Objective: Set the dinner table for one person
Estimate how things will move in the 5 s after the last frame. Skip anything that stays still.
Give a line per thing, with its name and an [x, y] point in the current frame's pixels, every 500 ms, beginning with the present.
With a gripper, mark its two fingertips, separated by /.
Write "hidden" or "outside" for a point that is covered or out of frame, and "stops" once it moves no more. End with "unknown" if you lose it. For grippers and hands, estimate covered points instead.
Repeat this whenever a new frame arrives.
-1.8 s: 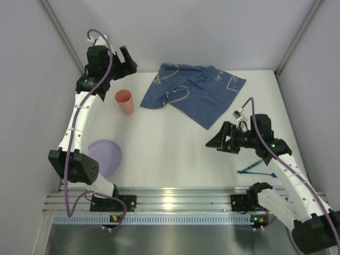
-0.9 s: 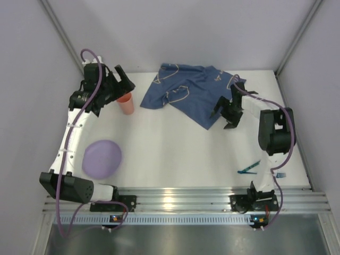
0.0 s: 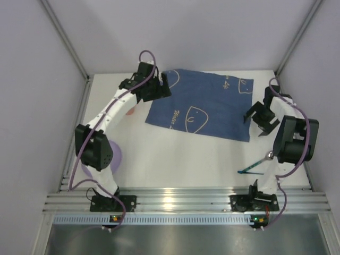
blue cloth placemat: [202, 105] [203, 106] [193, 114] [185, 118] stops
salmon pink cup: [126, 103] [125, 102] [125, 101] hidden [125, 101] [125, 101] [131, 99] [158, 98] [176, 105] [193, 102] [222, 88]
robot's left gripper: [155, 98]/[170, 94] [172, 108]/[185, 106] [159, 125]/[173, 123] [144, 127]/[158, 125] [120, 103]/[134, 98] [112, 102]/[124, 97] [116, 101]/[117, 101] [154, 91]/[154, 91] [170, 101]/[171, 101] [159, 93]/[179, 95] [122, 114]/[141, 109]
robot's right gripper: [245, 123]/[259, 135] [234, 114]/[249, 125] [234, 114]/[248, 125] [231, 120]/[245, 131] [223, 122]/[238, 131] [223, 121]/[238, 130] [223, 120]/[239, 128] [184, 79]/[198, 85] [181, 102]/[185, 103] [195, 105]/[196, 105] [230, 88]/[230, 88]

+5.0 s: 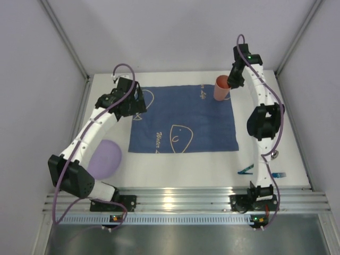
purple plate: [101, 159] [101, 159] [101, 159] [100, 157] [113, 135] [162, 115] [187, 119] stops
robot's left gripper: [122, 114]/[141, 109] [116, 125]/[135, 119] [114, 144]/[131, 138] [117, 152]/[123, 149] [120, 131]/[120, 131] [202, 113]/[202, 113] [192, 122]/[206, 128] [184, 110]/[202, 114] [167, 113]/[186, 115] [152, 111]/[172, 112] [151, 111]/[170, 111]
robot's right gripper: [230, 88]/[230, 88] [221, 90]/[232, 93] [223, 72]/[242, 80] [226, 100]/[244, 107] [227, 95]/[246, 103] [239, 102]/[259, 110] [248, 111]/[269, 120] [247, 155]/[263, 169] [251, 156]/[260, 163] [258, 159]/[258, 159] [239, 115]/[241, 116]

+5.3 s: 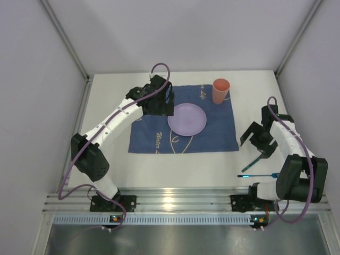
green-handled spoon: [260, 157] [259, 157] [258, 156] [254, 139] [222, 124] [220, 125] stops
blue fork: [262, 175] [262, 175] [262, 175] [262, 175] [262, 175] [262, 175] [262, 175] [262, 175] [262, 175] [263, 171] [262, 154]
robot's left gripper: [150, 113]/[169, 113] [144, 117]/[164, 118] [141, 117]/[160, 117] [141, 117]/[160, 117] [140, 116]/[159, 116] [137, 115]/[157, 114] [139, 116]/[158, 116] [144, 119]/[163, 120] [146, 121]/[164, 122] [141, 119]/[159, 119] [145, 115]/[162, 114]
robot's right gripper: [242, 145]/[258, 157] [241, 157]/[252, 166] [250, 160]/[253, 163] [258, 128]/[259, 129] [222, 134]/[222, 134] [216, 130]/[224, 130] [238, 133]/[255, 143] [252, 155]/[261, 174] [258, 163]/[266, 182] [257, 165]/[265, 181] [258, 131]/[266, 144]

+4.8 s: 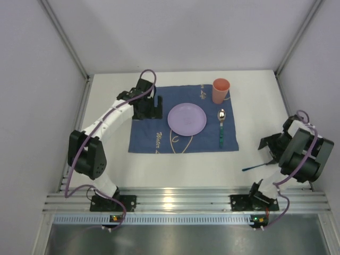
blue fork: [265, 164] [258, 138] [257, 133] [249, 129] [230, 117] [217, 110] [198, 109] [161, 111] [153, 120] [154, 122] [154, 123]
robot's left gripper: [143, 119]/[161, 118] [146, 112]/[163, 111] [145, 115]/[163, 114] [143, 115]/[161, 113] [190, 112]/[203, 114] [209, 118]/[217, 119] [211, 119]/[211, 119] [154, 117]/[154, 117] [154, 128]/[155, 127] [142, 128]/[154, 121] [106, 121]/[124, 117]
robot's right gripper: [260, 150]/[267, 164] [253, 118]/[263, 129] [259, 128]/[260, 129] [254, 126]/[254, 126] [230, 104]/[230, 104] [221, 103]/[221, 103] [209, 95]/[221, 105] [210, 96]/[225, 106] [210, 101]/[225, 111] [212, 105]/[228, 113] [227, 101]/[245, 106]

